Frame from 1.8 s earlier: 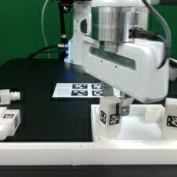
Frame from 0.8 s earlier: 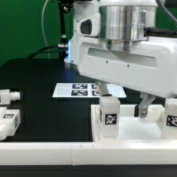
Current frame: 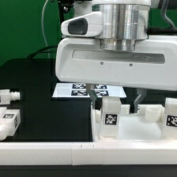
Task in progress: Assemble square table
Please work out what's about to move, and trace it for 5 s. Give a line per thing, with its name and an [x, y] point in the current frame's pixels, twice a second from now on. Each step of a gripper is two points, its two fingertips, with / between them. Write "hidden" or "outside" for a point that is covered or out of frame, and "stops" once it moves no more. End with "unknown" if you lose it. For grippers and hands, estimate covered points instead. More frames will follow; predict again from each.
gripper: [98, 108]/[132, 112] [103, 109]/[119, 112] [103, 110]/[108, 115] [103, 109]/[108, 117] [103, 107]/[129, 116] [93, 110]/[129, 113] [102, 110]/[119, 113] [110, 111]/[120, 116] [115, 112]/[117, 117] [102, 108]/[125, 117] [94, 109]/[129, 114]

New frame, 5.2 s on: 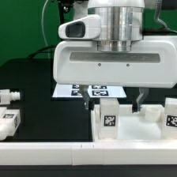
gripper: [94, 109]/[131, 111] [102, 110]/[120, 111] [106, 109]/[117, 113] [111, 108]/[113, 114] [114, 109]/[110, 115] [116, 99]/[110, 109] [121, 87]/[116, 98] [126, 84]/[127, 95] [138, 82]/[139, 92] [122, 93]/[122, 100] [119, 100]/[119, 109]

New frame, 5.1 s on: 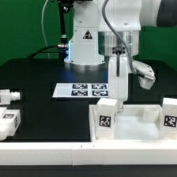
white square tabletop: [131, 129] [131, 129] [129, 128] [127, 126] [121, 122] [118, 118] [117, 115] [115, 111] [109, 108] [101, 109] [97, 110]
white table leg: [106, 120] [106, 120] [102, 118] [100, 117] [107, 118] [118, 116] [138, 107] [152, 99] [146, 94] [138, 93] [127, 91]
white table leg: [170, 120] [170, 120] [166, 119] [162, 117] [160, 109] [156, 104] [143, 94] [128, 85] [111, 79] [95, 74] [82, 76]
gripper: [119, 102]/[119, 112] [125, 107]/[125, 119] [125, 111]/[125, 114] [124, 111]/[124, 112] [103, 105]/[104, 106] [89, 105]/[91, 106] [82, 107]/[84, 107] [80, 112]/[82, 112] [76, 112]/[78, 112] [87, 121]/[88, 120] [87, 123]/[88, 122]

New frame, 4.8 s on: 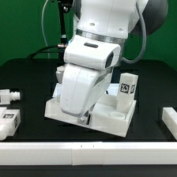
white square tabletop: [92, 108] [106, 112] [110, 114] [124, 118] [134, 119] [132, 128] stops
white table leg: [126, 91] [128, 90] [130, 91] [142, 93] [150, 94] [153, 100] stops
white table leg: [82, 73] [82, 82] [84, 84] [97, 88] [104, 89] [102, 99] stops
gripper: [83, 121]/[84, 120] [107, 128]/[107, 127] [105, 131]/[105, 130] [126, 136]/[126, 135] [137, 139]/[136, 138] [136, 140]/[136, 138] [136, 138]/[133, 121] [125, 114]/[129, 101] [81, 93]/[102, 85] [63, 90]/[95, 87] [32, 81]/[69, 85]

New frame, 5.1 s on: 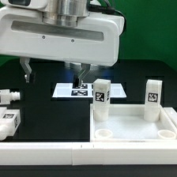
white table leg: [3, 97] [3, 97] [3, 97] [3, 97] [3, 97] [3, 97] [3, 97] [18, 97] [33, 96] [40, 95] [48, 92]
gripper: [34, 82]/[71, 85] [6, 87]/[38, 92] [5, 88]/[30, 95] [3, 87]/[11, 95] outside outside outside [7, 95]/[8, 99] [30, 94]/[36, 98] [45, 90]/[54, 93] [43, 91]/[53, 93]

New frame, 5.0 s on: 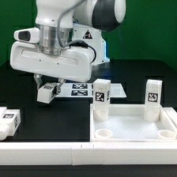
white table leg: [48, 92] [52, 97] stops
gripper: [43, 91]/[53, 93] [47, 94]/[57, 97] [42, 91]/[66, 95] [40, 87]/[64, 90] [35, 88]/[60, 90] [37, 90]/[62, 92] [36, 93]/[58, 98] [35, 92]/[57, 97] [44, 88]/[68, 90] [41, 90]/[64, 93] [40, 93]/[63, 97]

